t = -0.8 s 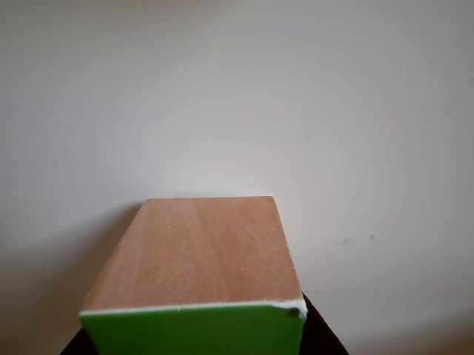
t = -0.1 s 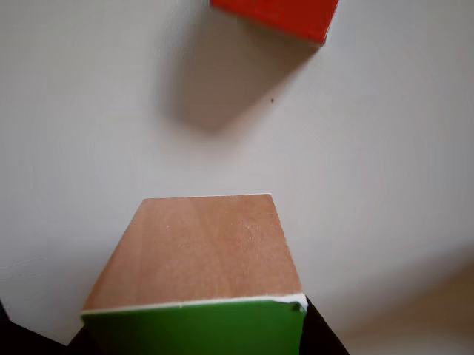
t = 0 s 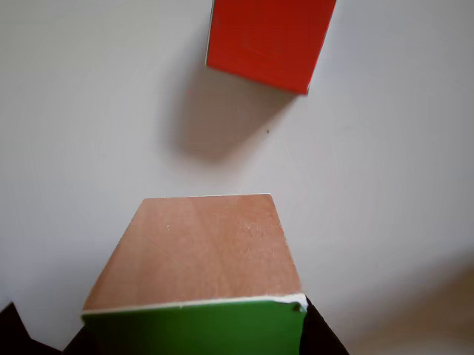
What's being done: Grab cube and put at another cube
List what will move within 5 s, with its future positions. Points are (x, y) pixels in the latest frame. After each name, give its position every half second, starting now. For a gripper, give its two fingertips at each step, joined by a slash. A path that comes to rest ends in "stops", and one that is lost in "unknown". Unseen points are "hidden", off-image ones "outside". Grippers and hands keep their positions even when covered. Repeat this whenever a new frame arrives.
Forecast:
wooden cube with green top: (200, 286) (200, 286) (200, 286) (200, 286) (200, 286) (200, 286) (214, 254) (237, 200) (296, 157) (256, 112) (122, 81)
black robot gripper: (116, 296)/(283, 285) (116, 296)/(283, 285) (116, 296)/(283, 285) (116, 296)/(283, 285) (116, 296)/(283, 285) (116, 296)/(283, 285) (101, 297)/(283, 285) (75, 299)/(284, 284) (161, 298)/(283, 287) (267, 297)/(282, 290) (271, 298)/(282, 291)

